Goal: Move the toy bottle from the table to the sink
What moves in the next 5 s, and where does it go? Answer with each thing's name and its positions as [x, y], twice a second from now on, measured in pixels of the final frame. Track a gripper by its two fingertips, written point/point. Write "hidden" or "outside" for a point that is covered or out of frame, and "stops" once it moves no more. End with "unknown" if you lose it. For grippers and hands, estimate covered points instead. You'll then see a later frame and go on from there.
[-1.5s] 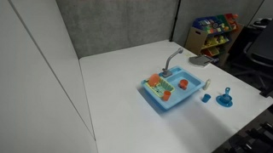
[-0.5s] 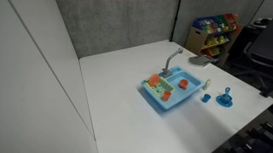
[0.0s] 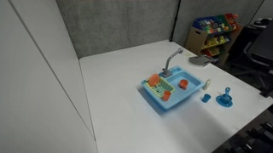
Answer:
gripper: outside/[270, 81] [271, 57]/[256, 62] [254, 49]/[237, 52] [232, 53]/[215, 54] [223, 57]/[208, 59] [220, 60]/[205, 64] [219, 60]/[204, 63] [223, 61]/[207, 64] [226, 66]/[210, 67] [223, 72]/[208, 71] [220, 75]/[207, 71]

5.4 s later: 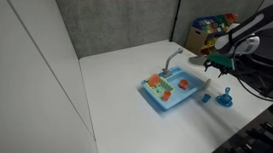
cream toy bottle: [207, 85] [207, 85] [207, 85] [207, 85] [207, 85] [208, 84] [207, 78] [206, 73] [207, 71] [206, 71] [203, 69]
gripper: [219, 77]/[206, 72] [218, 78]/[206, 72] [219, 81]/[206, 76] [218, 83]/[205, 78] [216, 84]/[205, 81] [211, 83]/[207, 82] [211, 78]/[207, 76] [210, 72]/[205, 70] [211, 70]/[206, 69] [210, 70]/[205, 69] [207, 68]/[202, 67]

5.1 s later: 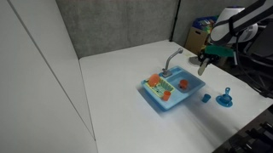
cream toy bottle: [203, 68] [200, 69] [198, 71] [197, 74] [197, 75] [195, 77] [192, 82] [189, 86] [186, 87] [183, 88] [180, 88]
gripper: [206, 67]/[201, 66] [203, 66]/[198, 66] [201, 68]/[196, 68] [200, 71]/[195, 71] [200, 72]/[195, 72] [197, 73]/[192, 73] [194, 77]/[190, 78] [191, 82]/[187, 83] [188, 83]/[183, 84] [185, 84]/[181, 85] [182, 84]/[178, 85]

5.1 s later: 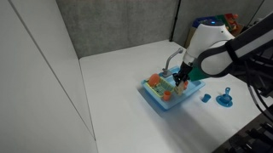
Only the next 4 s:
gripper: [182, 84]/[177, 85] [181, 86]/[177, 86] [182, 85]/[175, 87] [185, 83]/[173, 85] [187, 77]/[174, 80] [196, 71]/[182, 73] [211, 64]/[197, 67] [228, 55]/[213, 59] [255, 45]/[238, 49]

